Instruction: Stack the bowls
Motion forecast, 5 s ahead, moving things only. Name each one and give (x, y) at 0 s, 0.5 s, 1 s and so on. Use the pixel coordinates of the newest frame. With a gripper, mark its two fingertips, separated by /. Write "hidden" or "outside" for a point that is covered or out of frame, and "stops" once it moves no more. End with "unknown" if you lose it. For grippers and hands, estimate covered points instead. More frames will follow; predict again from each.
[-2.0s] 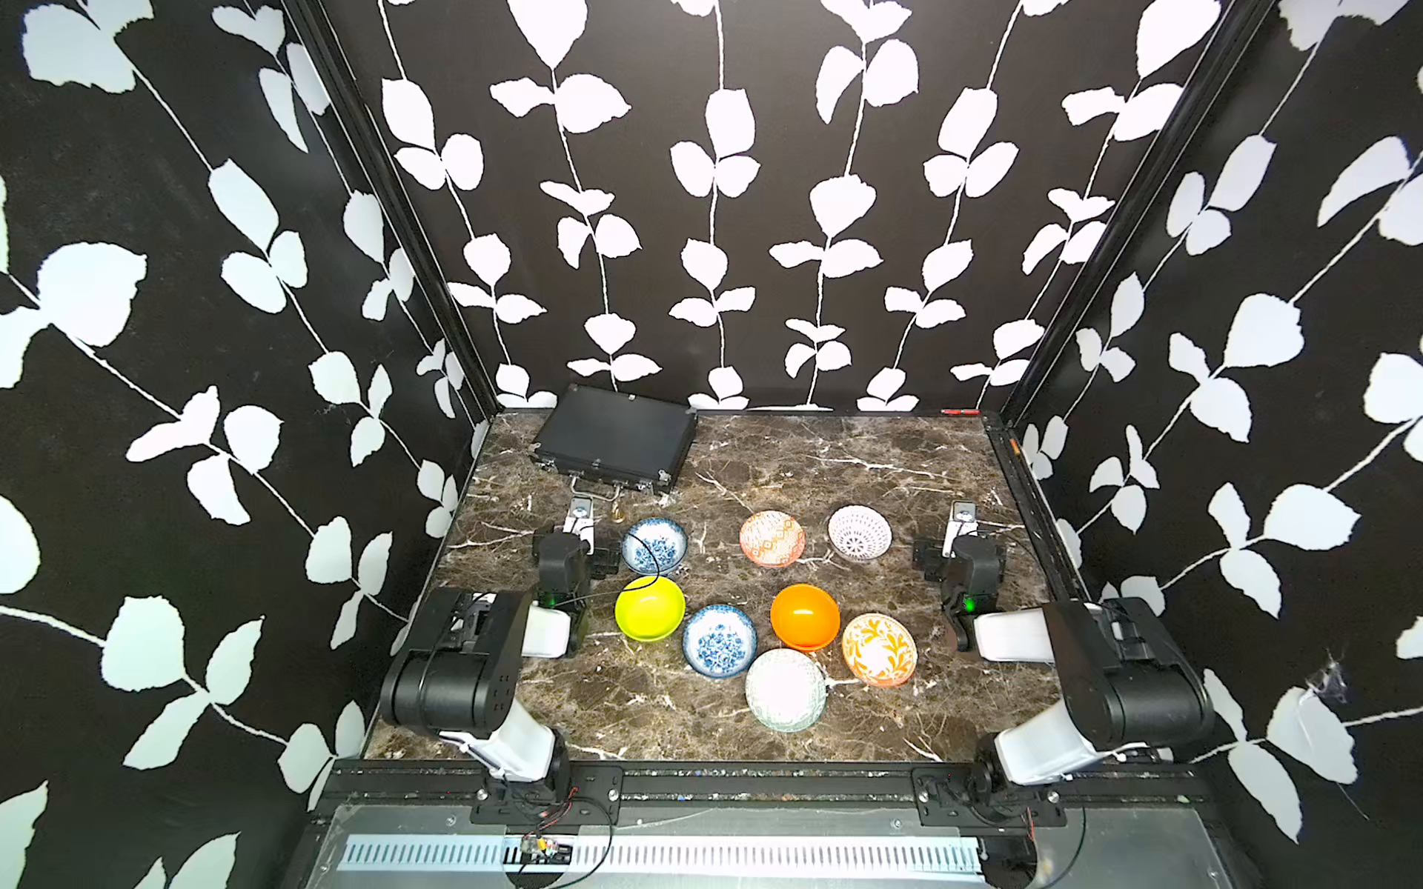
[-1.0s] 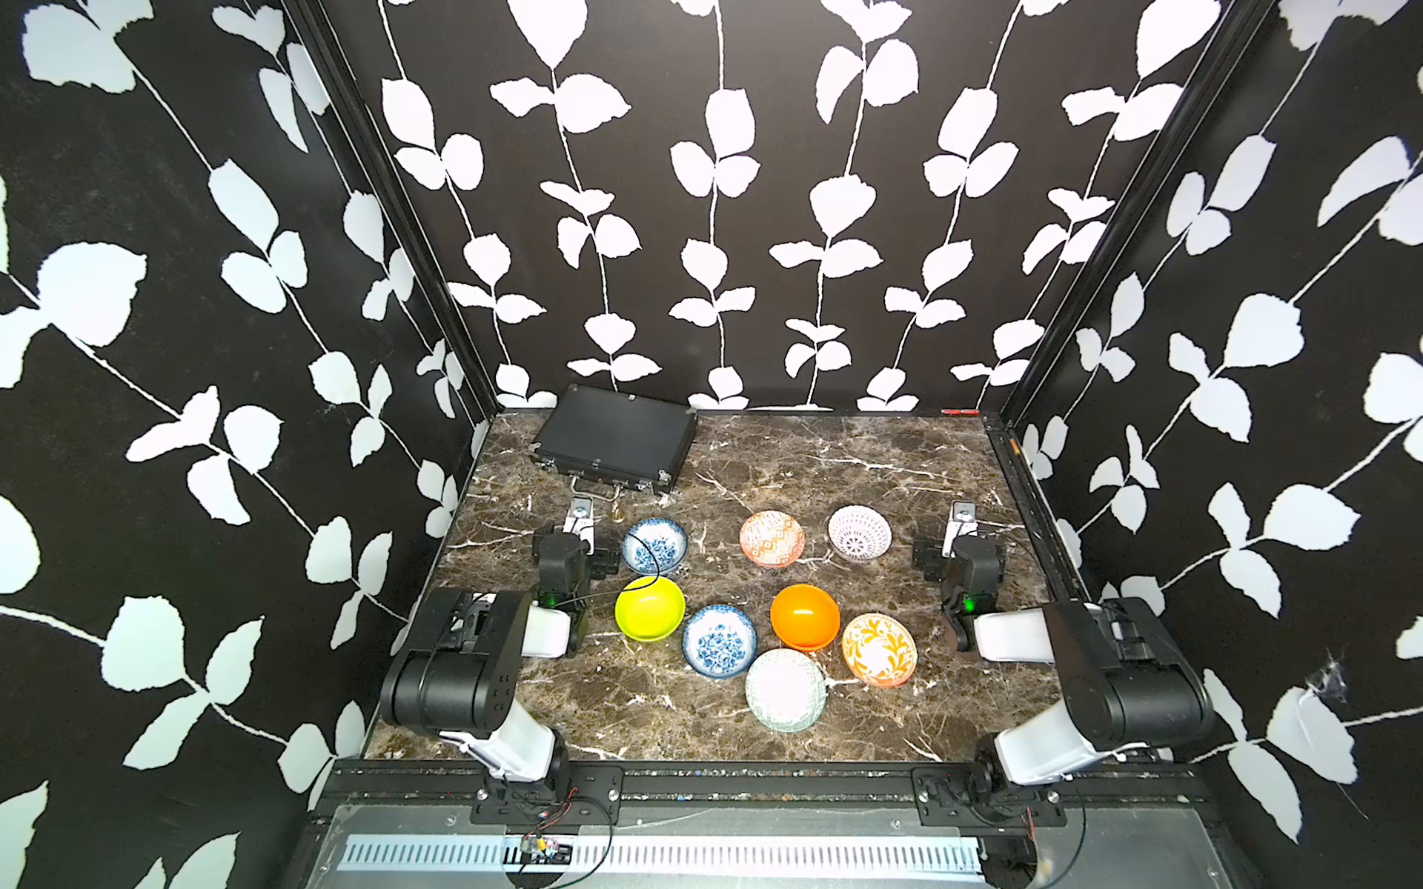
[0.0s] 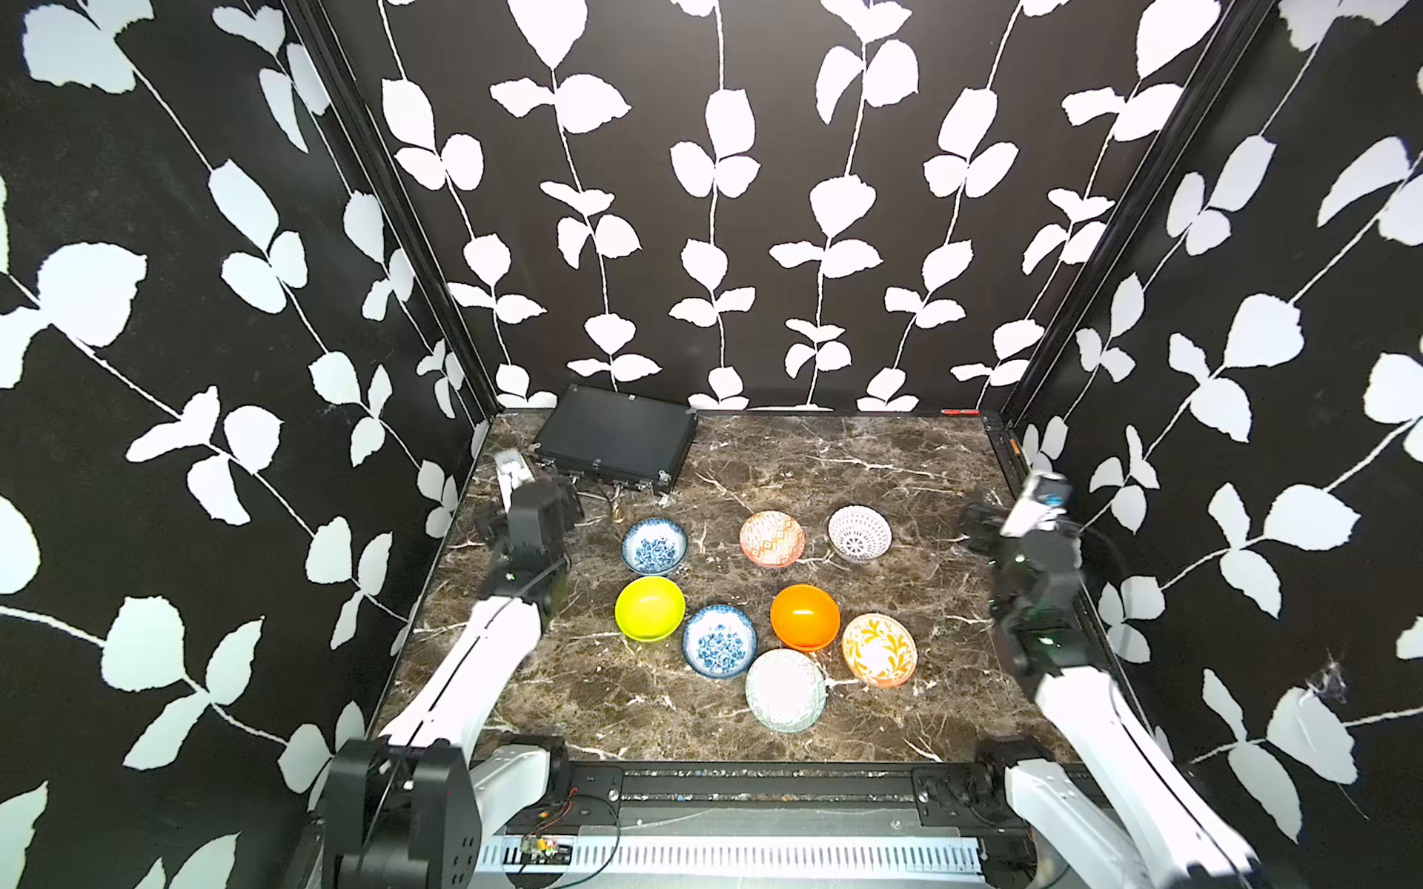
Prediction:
robot's left gripper: (492, 502)/(550, 480) (523, 551)/(580, 528) (579, 607)/(634, 588) (605, 557)/(658, 539) (610, 548)/(659, 530) (609, 545)/(649, 527) (617, 547)/(644, 537) (628, 548)/(639, 544) (638, 544)/(638, 544) (643, 540)/(643, 540) (651, 540)/(652, 540)
robot's right gripper: (979, 486)/(1044, 505) (904, 525)/(950, 551) (834, 552)/(889, 559) (839, 556)/(894, 566) (827, 556)/(879, 565) stops

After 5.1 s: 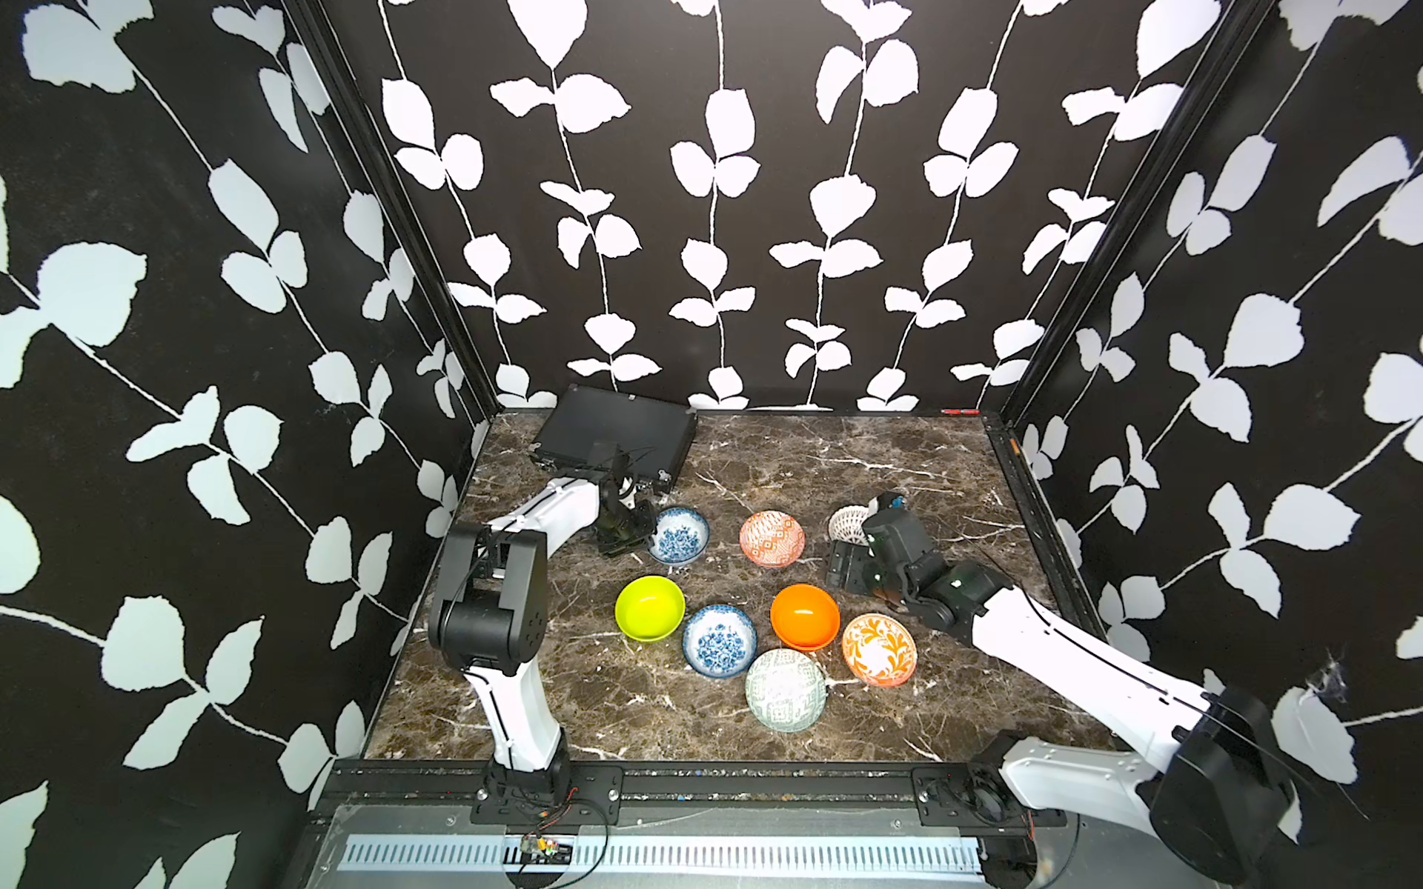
robot's left gripper: (652, 540)/(653, 540) (633, 547)/(672, 531) (614, 551)/(660, 532) (616, 580)/(661, 558) (618, 583)/(663, 561) (608, 575)/(654, 553) stops
robot's right gripper: (826, 557)/(874, 566) (828, 560)/(877, 569) (832, 573)/(877, 582) (805, 653)/(850, 655) (784, 653)/(827, 654) (731, 624)/(766, 616) (720, 623)/(748, 613) (724, 628)/(746, 617) (721, 625)/(747, 613) (724, 615)/(751, 602) (724, 630)/(747, 615)

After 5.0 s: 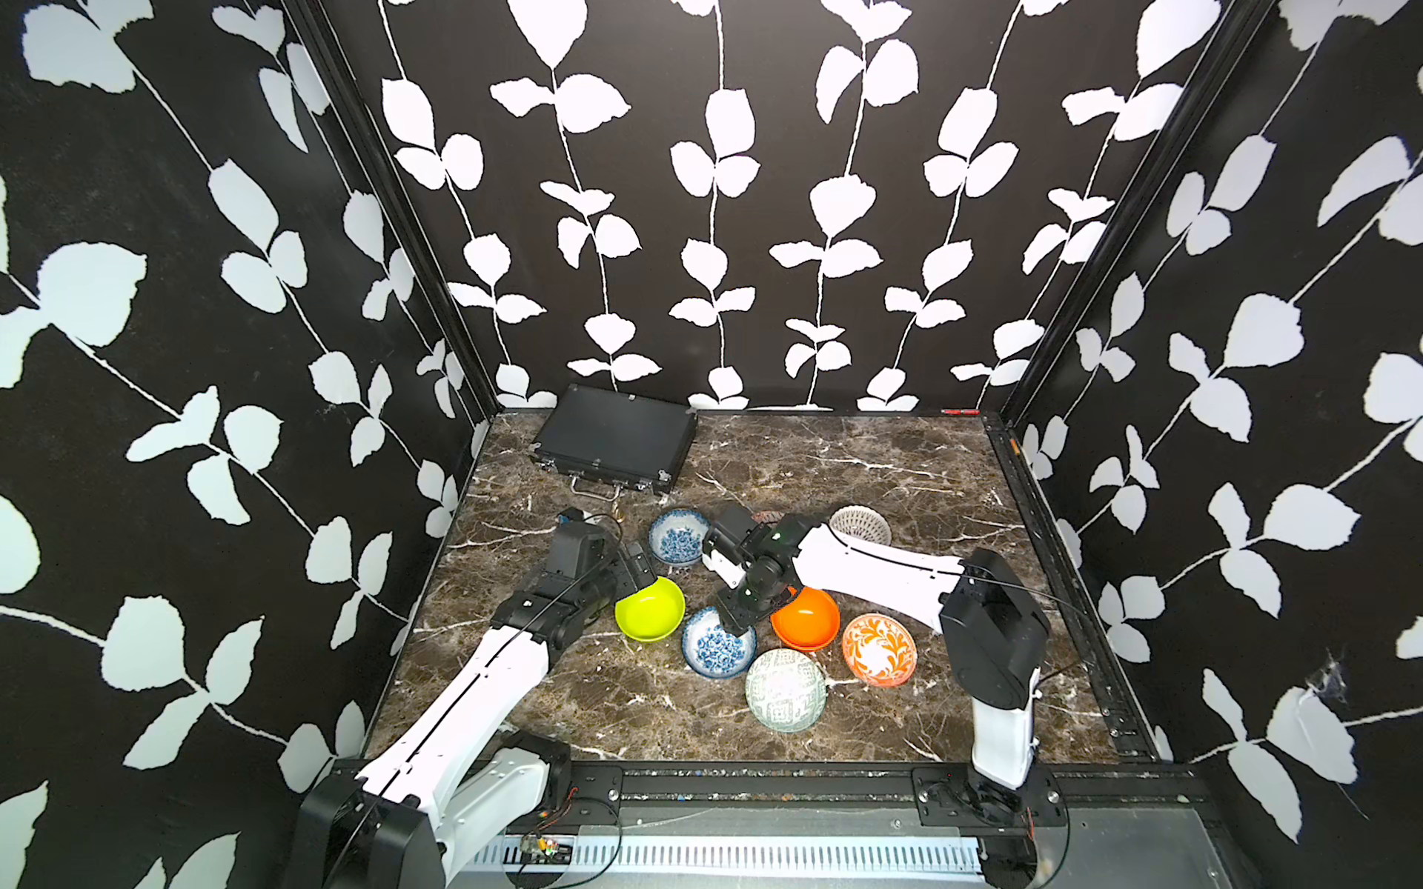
blue floral bowl: (718, 642) (718, 642) (705, 645) (711, 627) (705, 563) (681, 518) (678, 524) stops
robot's right gripper: (724, 630)/(747, 615) (728, 633)/(743, 623) (731, 626)/(731, 625) (738, 630)/(739, 629) (731, 519)/(731, 519) (706, 514)/(707, 514) (704, 517)/(705, 517) (704, 519)/(705, 519) stops

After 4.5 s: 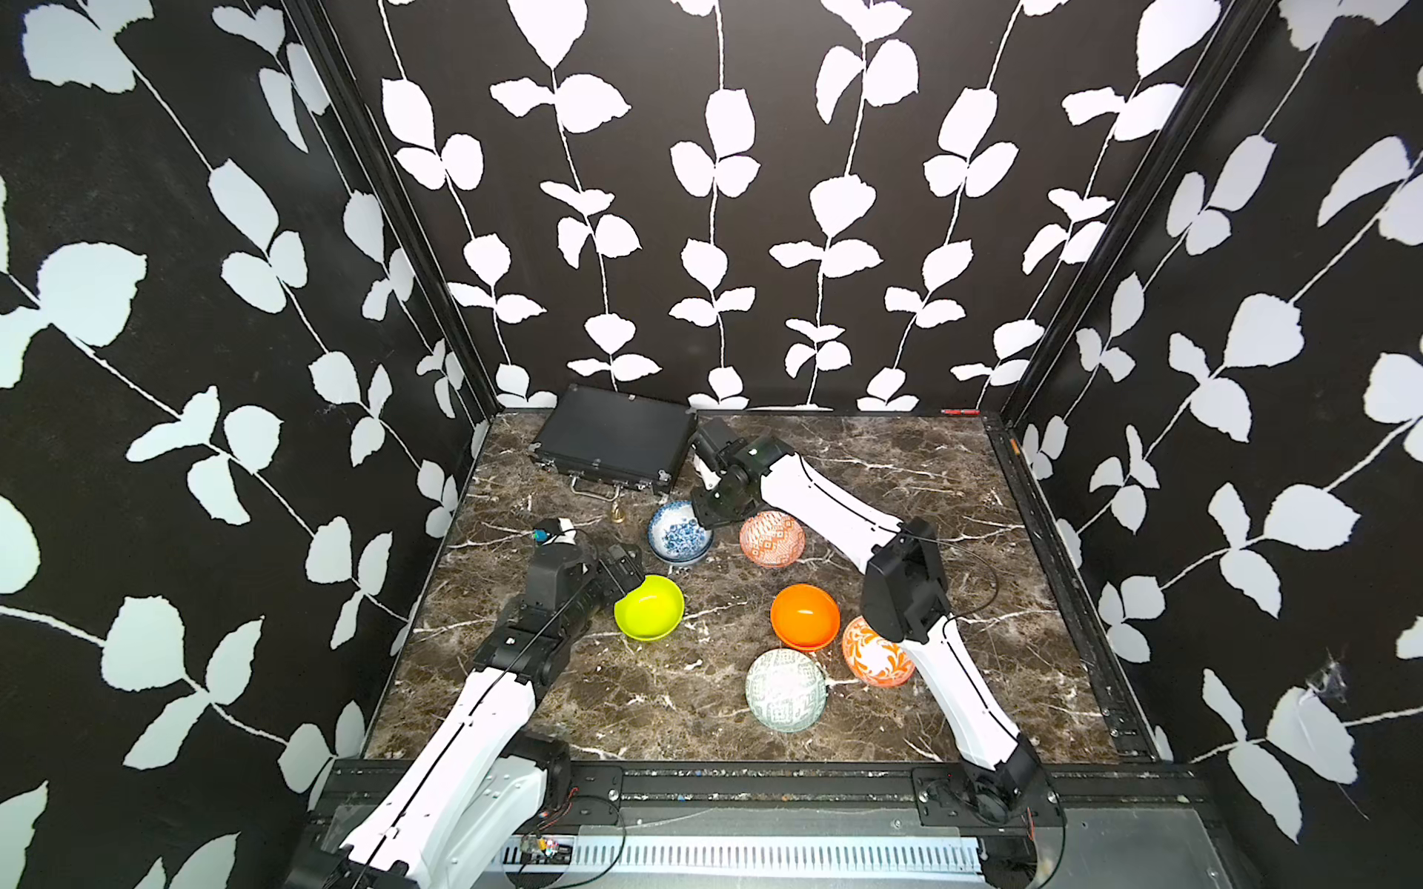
robot's right gripper: (699, 524)/(711, 522) (706, 524)/(715, 522) (709, 522)/(710, 522) (709, 522)/(710, 522) (705, 526)/(715, 525) (720, 516)/(741, 515) (789, 546)/(810, 550) (790, 541)/(811, 547) (787, 537)/(802, 541) (787, 538)/(788, 539) (773, 540)/(774, 540)

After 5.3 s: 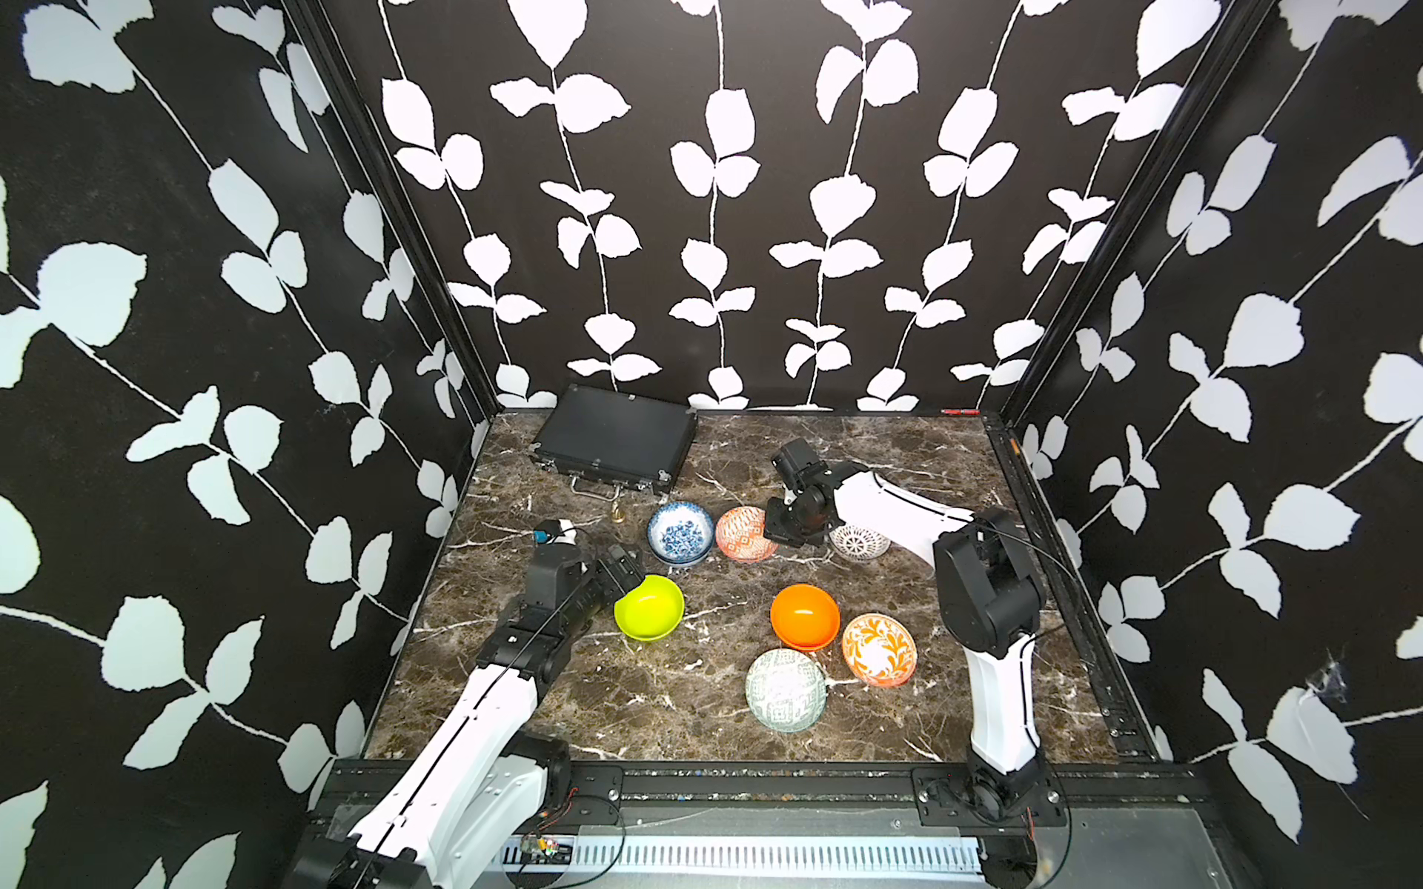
robot's left gripper: (597, 574)/(637, 548) (597, 574)/(636, 548) (597, 575)/(636, 548) (596, 574)/(636, 548) (596, 574)/(635, 547) (600, 577)/(639, 551) (607, 580)/(646, 554) (612, 582)/(650, 557) (657, 579)/(688, 560) (675, 572)/(707, 560) (674, 572)/(706, 560)
robot's right gripper: (772, 540)/(773, 540) (772, 541)/(773, 542) (771, 544)/(773, 544) (766, 549)/(784, 554) (772, 531)/(791, 537) (829, 579)/(859, 584) (896, 638)/(931, 650) (900, 648)/(925, 659) (896, 646)/(919, 655) (898, 647)/(910, 651) (907, 645)/(909, 646)

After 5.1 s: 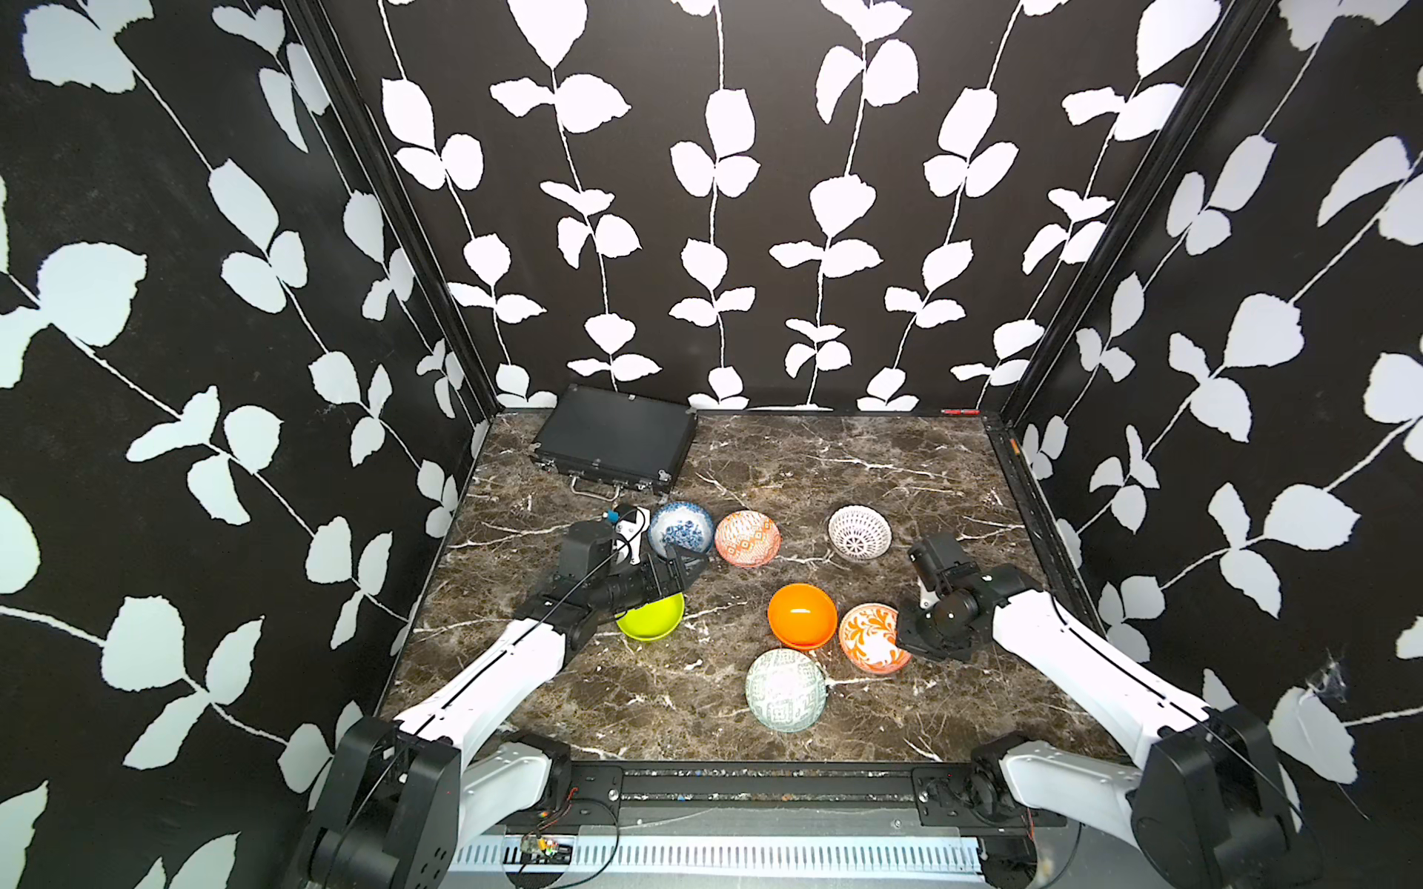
orange and white floral bowl: (874, 638) (887, 613) (837, 541) (761, 509) (745, 517) (745, 523) (745, 529) stops
robot's left gripper: (675, 574)/(707, 561) (681, 572)/(717, 564) (659, 564)/(699, 555) (648, 566)/(691, 556) (641, 566)/(682, 553) stops
robot's right gripper: (909, 646)/(911, 647) (921, 620)/(923, 620) (864, 544)/(866, 545) (785, 511)/(787, 511) (770, 517)/(772, 517) (770, 525)/(772, 525) (771, 533)/(772, 533) (771, 535)/(773, 535) (771, 537)/(773, 537) (770, 539)/(775, 540) (769, 534)/(785, 537)

